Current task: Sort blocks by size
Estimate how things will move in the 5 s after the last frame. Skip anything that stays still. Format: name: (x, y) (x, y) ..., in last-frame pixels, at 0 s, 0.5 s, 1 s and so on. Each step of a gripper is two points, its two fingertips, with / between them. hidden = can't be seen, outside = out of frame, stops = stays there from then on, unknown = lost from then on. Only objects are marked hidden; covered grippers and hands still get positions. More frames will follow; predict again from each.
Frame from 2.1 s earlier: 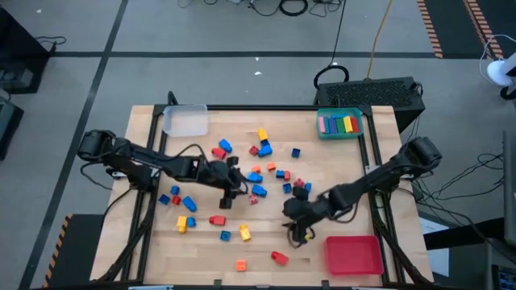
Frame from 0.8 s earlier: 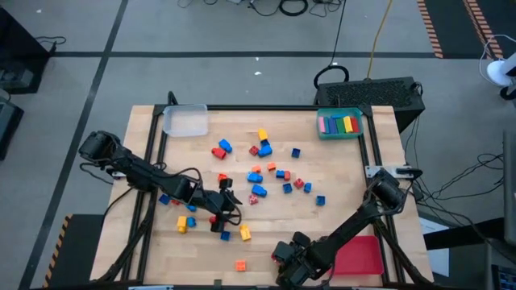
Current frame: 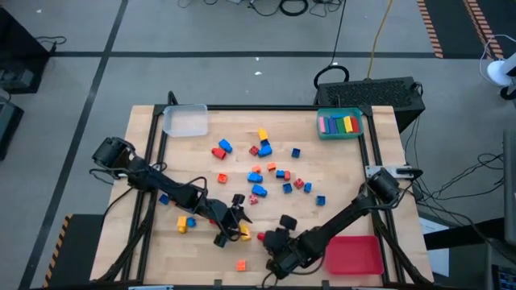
large red block: (264, 238) (259, 231) (254, 225) (249, 218) (221, 163) (201, 127) (192, 119) (193, 122) stops
robot's left gripper: (252, 223)/(248, 235) (255, 219)/(247, 238) (256, 219)/(252, 233) (255, 214)/(253, 222) (231, 159)/(232, 166) (197, 121)/(202, 125) (190, 118)/(196, 121) (192, 120)/(199, 124) (202, 146)/(206, 152) (213, 157)/(216, 165) (218, 160)/(221, 169)
robot's right gripper: (267, 242)/(269, 236) (255, 232)/(257, 226) (250, 228)/(252, 222) (253, 232)/(257, 220) (268, 225)/(276, 214) (266, 223)/(274, 212) (265, 223)/(272, 213) (267, 220)/(274, 209) (277, 190)/(285, 181) (277, 172)/(285, 162) (269, 155)/(269, 144)

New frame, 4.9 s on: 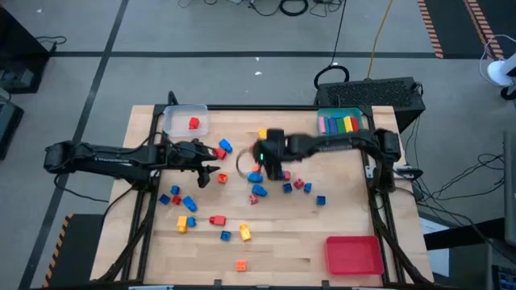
large blue block: hidden (264, 151) (264, 151) (264, 153) (260, 155) (250, 158) (244, 157) (240, 157) (236, 149) (221, 130) (201, 119)
robot's left gripper: (218, 159)/(220, 168) (225, 158)/(227, 167) (230, 154)/(233, 163) (233, 152)/(236, 161) (238, 148)/(240, 157) (240, 147)/(242, 162) (241, 149)/(243, 164) (243, 152)/(244, 162) (244, 153)/(245, 160) (223, 126)/(226, 131) (199, 118)/(205, 121)
robot's right gripper: (268, 160)/(268, 149) (269, 154)/(267, 143) (267, 155)/(265, 145) (269, 158)/(268, 150) (268, 158)/(267, 153) (254, 161)/(254, 155) (247, 159)/(247, 153) (245, 159)/(244, 153) (245, 160)/(245, 152) (256, 157)/(258, 149) (253, 157)/(255, 149)

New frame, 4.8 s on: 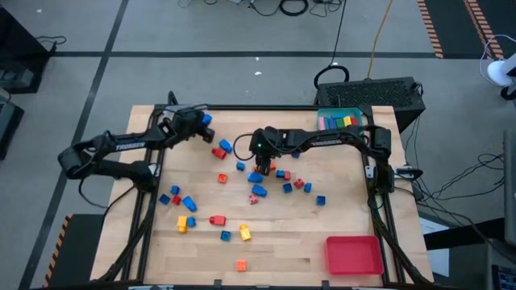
large red block: (218, 153) (218, 153) (218, 153) (215, 152) (218, 157) (220, 167) (221, 173) (222, 175) (222, 176) (222, 176) (221, 172)
large blue block: (225, 146) (225, 146) (225, 146) (222, 147) (222, 150) (219, 155) stops
robot's left gripper: (204, 120)/(209, 123) (191, 117)/(199, 120) (194, 119)/(203, 122) (199, 120)/(207, 124) (199, 121)/(207, 126) (200, 121)/(207, 126) (204, 124)/(210, 129) (205, 124)/(211, 130) (207, 124)/(213, 131) (213, 147)/(215, 157) (218, 160)/(217, 170)
robot's right gripper: (256, 158)/(258, 150) (237, 150)/(241, 142) (228, 145)/(232, 138) (219, 148)/(225, 139) (225, 153)/(231, 144) (223, 154)/(228, 144) (223, 170)/(224, 158) (223, 177)/(223, 166) (225, 180)/(225, 169) (227, 179)/(227, 173) (226, 171)/(226, 164)

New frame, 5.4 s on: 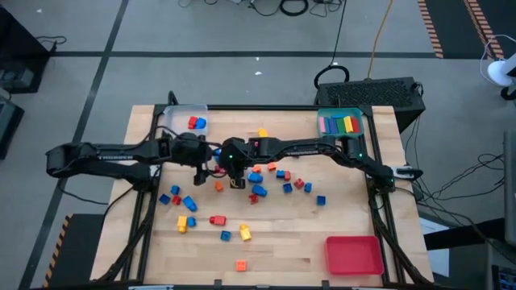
large red block: (220, 168) (217, 167) (214, 151) (201, 129) (192, 118) (191, 119) (192, 119) (192, 119) hidden (193, 119) (193, 119)
robot's left gripper: (219, 156)/(219, 172) (222, 157)/(222, 172) (221, 157)/(221, 164) (201, 125)/(206, 129) (184, 115)/(192, 117) (181, 114)/(194, 118) (186, 115)/(198, 120) (186, 115)/(198, 120) (204, 126)/(211, 136) (216, 141)/(218, 154) (220, 149)/(219, 163)
robot's right gripper: (225, 170)/(226, 164) (222, 169)/(222, 162) (223, 165)/(224, 156) (225, 147)/(231, 136) (211, 152)/(218, 142) (213, 156)/(220, 147) (214, 158)/(221, 150) (217, 159)/(222, 153) (221, 156)/(223, 151) (229, 150)/(230, 145) (225, 158)/(226, 153)

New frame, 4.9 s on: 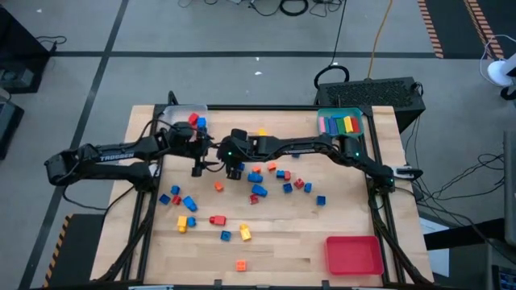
large blue block: hidden hidden (218, 158) hidden hidden (185, 116) hidden hidden hidden hidden (177, 118)
robot's left gripper: (221, 149)/(219, 163) (220, 149)/(219, 163) (219, 151)/(218, 162) (219, 146)/(219, 152) (200, 120)/(205, 124) (179, 115)/(187, 118) (185, 117)/(196, 123) (196, 121)/(205, 129) (199, 125)/(208, 135) (200, 126)/(208, 135) (210, 133)/(215, 144)
robot's right gripper: (226, 157)/(227, 151) (223, 161)/(224, 156) (221, 161)/(222, 155) (221, 158)/(223, 148) (227, 149)/(233, 138) (225, 150)/(231, 139) (218, 161)/(223, 148) (230, 174)/(234, 161) (251, 183)/(253, 170) (252, 184)/(253, 173) (242, 178)/(243, 172)

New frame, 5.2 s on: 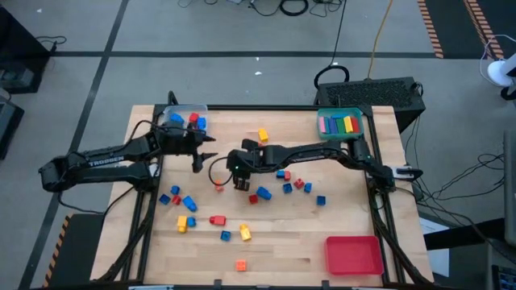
large blue block: hidden hidden (217, 160) (216, 158) (215, 156) (212, 150) (197, 133) (182, 116) (182, 119) (181, 122) (181, 125)
robot's left gripper: (216, 141)/(218, 154) (221, 151)/(221, 165) (222, 155)/(221, 169) (223, 153)/(223, 165) (223, 156)/(223, 164) (223, 146)/(224, 153) (195, 116)/(200, 120) (183, 115)/(189, 116) (185, 115)/(195, 119) (203, 120)/(210, 126) (221, 138)/(221, 150)
robot's right gripper: (236, 168)/(237, 162) (222, 159)/(223, 153) (215, 162)/(216, 156) (210, 160)/(212, 154) (211, 163)/(214, 152) (229, 154)/(233, 143) (235, 153)/(240, 142) (234, 153)/(239, 143) (239, 159)/(244, 149) (261, 180)/(265, 170) (261, 193)/(265, 184)

